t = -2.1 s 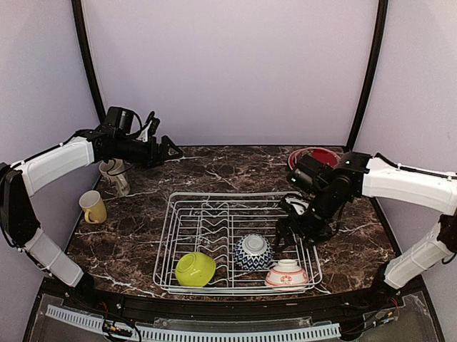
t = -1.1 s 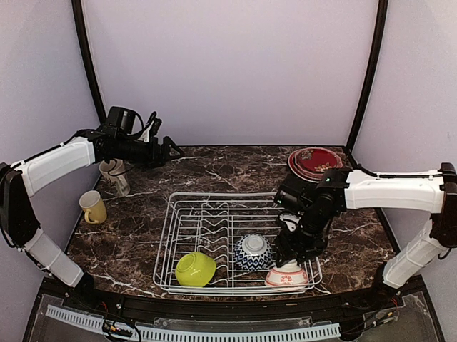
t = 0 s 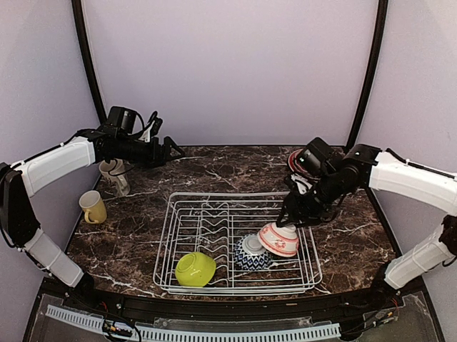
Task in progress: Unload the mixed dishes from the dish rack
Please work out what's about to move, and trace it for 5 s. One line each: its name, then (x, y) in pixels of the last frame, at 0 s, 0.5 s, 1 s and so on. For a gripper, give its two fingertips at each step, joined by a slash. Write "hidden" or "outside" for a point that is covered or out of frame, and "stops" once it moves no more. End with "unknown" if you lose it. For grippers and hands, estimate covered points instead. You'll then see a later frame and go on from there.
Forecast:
white bowl with red pattern: (278, 239) (264, 223) (261, 216) (259, 210) (259, 206) (248, 177) (178, 149) (152, 171) (150, 179) (150, 184) (152, 183)
robot's left gripper: (166, 162)/(184, 155) (185, 171)/(198, 160) (226, 204)/(235, 184) (254, 206)/(257, 192) (263, 197)/(264, 194) (265, 176)/(267, 174) (177, 145)/(180, 146) (161, 173)/(163, 174) (157, 187)/(160, 188) (151, 186)/(163, 191) (147, 160)/(166, 165)
robot's right gripper: (278, 225)/(292, 226) (266, 207)/(277, 211) (266, 202)/(276, 208) (265, 196)/(274, 203) (267, 192)/(274, 199) (274, 173)/(291, 184) (270, 178)/(288, 187) (265, 183)/(283, 193) (226, 203)/(246, 199) (212, 232)/(230, 226) (212, 240)/(238, 249)

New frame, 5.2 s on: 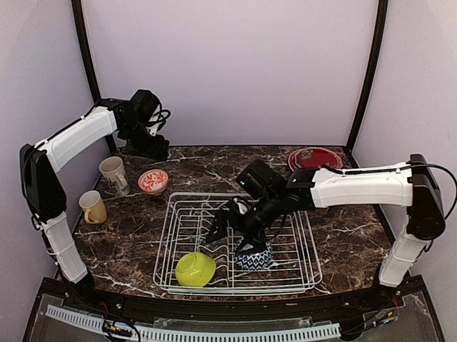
lime green bowl: (195, 269) (195, 269) (193, 271) (192, 271) (192, 271) (191, 271) (190, 271) (190, 268) (192, 250) (202, 209) (226, 165)
robot's left gripper: (146, 155)/(166, 159) (147, 155)/(171, 160) (139, 151)/(164, 156) (133, 150)/(157, 152) (133, 150)/(158, 152) (134, 151)/(158, 153) (134, 150)/(159, 152) (133, 149)/(158, 151) (134, 149)/(159, 151) (143, 144)/(165, 143) (177, 146)/(184, 136)
robot's right gripper: (207, 242)/(236, 254) (199, 251)/(229, 266) (194, 249)/(222, 266) (188, 252)/(221, 271) (187, 257)/(217, 275) (183, 256)/(211, 273) (184, 261)/(210, 277) (187, 262)/(206, 274) (186, 244)/(207, 256) (204, 199)/(221, 208) (233, 158)/(242, 167)

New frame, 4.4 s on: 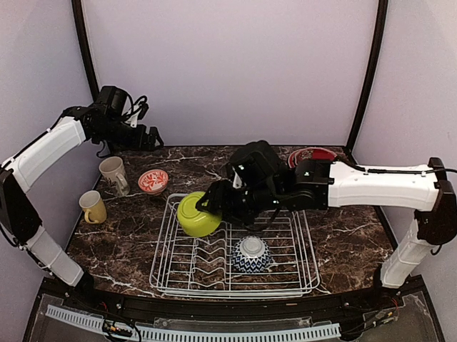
lime green bowl: (199, 214) (223, 170) (221, 149) (214, 141) (209, 133) (201, 130) (188, 133) (167, 140) (151, 149) (152, 161) (152, 174)
robot's left gripper: (140, 146)/(163, 145) (172, 145)/(182, 137) (195, 141)/(187, 125) (203, 142)/(195, 128) (202, 137)/(198, 129) (194, 117)/(193, 115) (187, 124)/(186, 123) (177, 141)/(178, 141) (159, 147)/(160, 147) (166, 170)/(167, 170) (160, 175)/(167, 176)
robot's right gripper: (198, 206)/(216, 215) (231, 163)/(241, 172) (231, 145)/(234, 154) (227, 135)/(226, 145) (223, 132)/(221, 142) (221, 127)/(215, 136) (234, 136)/(231, 151) (242, 153)/(250, 164) (246, 152)/(259, 160) (246, 153)/(260, 161) (246, 156)/(261, 163)

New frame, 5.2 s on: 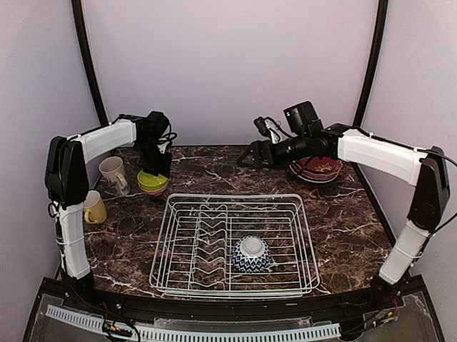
blue zigzag bowl with red interior: (251, 255) (251, 255) (251, 255) (258, 249) (265, 242) (269, 240) (273, 237) (273, 238) (273, 237) (273, 236) (271, 231)
robot's left gripper: (158, 175)/(169, 176) (158, 158)/(174, 160) (164, 159)/(180, 162) (163, 159)/(179, 162) (164, 159)/(180, 162) (165, 160)/(181, 163) (166, 161)/(182, 165) (167, 163)/(183, 167) stops
robot's right gripper: (238, 164)/(256, 165) (234, 237)/(254, 216) (249, 258)/(268, 233) (255, 244)/(276, 221) (250, 251)/(268, 227) (256, 255)/(273, 228) (262, 250)/(274, 225) (258, 249)/(274, 222) (256, 250)/(274, 223) (260, 248)/(276, 222) (264, 240)/(275, 222)

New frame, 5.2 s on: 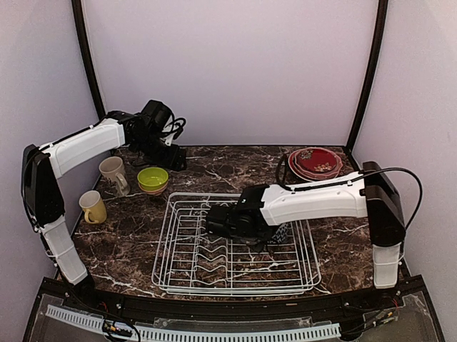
blue zigzag bowl with red interior: (271, 228) (275, 219) (268, 212) (262, 206) (257, 198) (249, 191) (223, 176) (166, 153) (160, 167) (156, 171) (153, 175)
robot's left gripper: (166, 163)/(186, 168) (164, 162)/(185, 167) (168, 155)/(191, 158) (207, 190)/(221, 181) (241, 207)/(251, 199) (249, 201)/(250, 200) (212, 182)/(213, 182) (150, 161)/(151, 160) (148, 175)/(149, 174) (141, 177)/(147, 176) (123, 151)/(143, 144)
robot's right gripper: (261, 237)/(274, 219) (257, 224)/(275, 210) (260, 212)/(278, 209) (268, 202)/(278, 207) (269, 193)/(272, 198) (270, 189)/(272, 195) (272, 187)/(281, 192) (272, 192)/(284, 197) (276, 190)/(289, 194) (277, 192)/(290, 195) (290, 164)/(310, 164)

